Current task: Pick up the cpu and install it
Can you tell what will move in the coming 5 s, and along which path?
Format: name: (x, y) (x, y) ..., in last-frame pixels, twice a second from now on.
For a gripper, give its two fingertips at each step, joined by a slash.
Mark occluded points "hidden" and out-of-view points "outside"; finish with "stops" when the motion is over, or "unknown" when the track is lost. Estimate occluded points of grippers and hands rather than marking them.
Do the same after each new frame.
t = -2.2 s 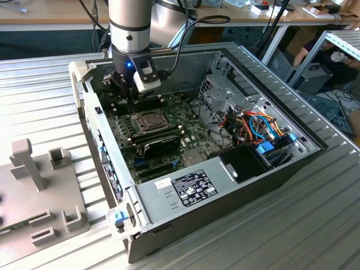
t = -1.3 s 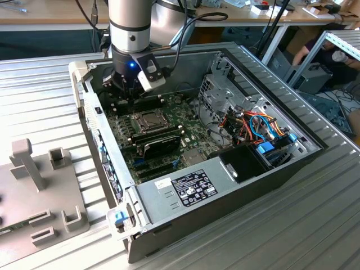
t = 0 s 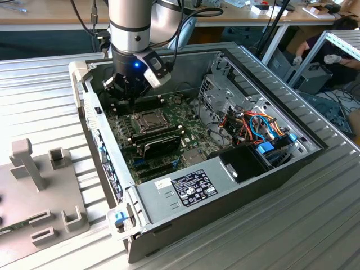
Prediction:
gripper: (132, 107)/(132, 107) (132, 107)/(132, 107) (132, 106)/(132, 107) (132, 106)/(131, 107) (132, 106)/(131, 107) (131, 105)/(131, 105) (130, 103)/(130, 103) (129, 101)/(129, 102) stops

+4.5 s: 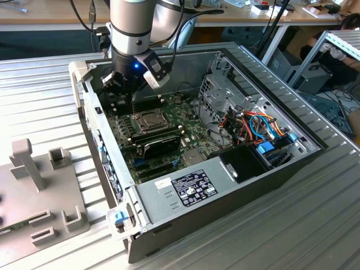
metal CPU socket lever: (133, 101) (136, 102) (139, 104) (142, 105) stops
gripper: (129, 99)/(128, 99) (129, 99)/(129, 99) (132, 99)/(132, 99) (135, 98)/(135, 98) (136, 98)/(136, 98) (136, 97)/(136, 97) (137, 96)/(137, 96) (140, 96)/(140, 97) (142, 98)/(142, 98) stops

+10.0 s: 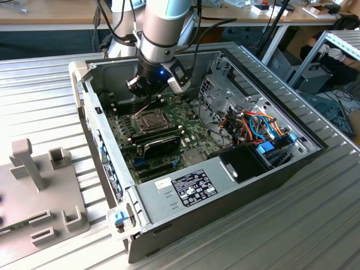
gripper: (148, 100)/(147, 100) (148, 101)/(148, 101) (148, 101)/(148, 101) (149, 102)/(149, 102) (149, 103)/(149, 103) (149, 103)/(149, 103) (149, 104)/(149, 104) (150, 105)/(150, 105) stops

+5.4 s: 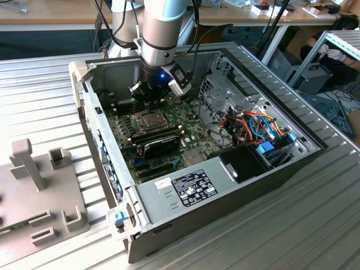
gripper: (150, 107)/(150, 107) (150, 106)/(150, 106) (151, 105)/(150, 105) (151, 105)/(150, 105) (151, 102)/(151, 102) (150, 102)/(150, 102) (147, 103)/(146, 103) stops

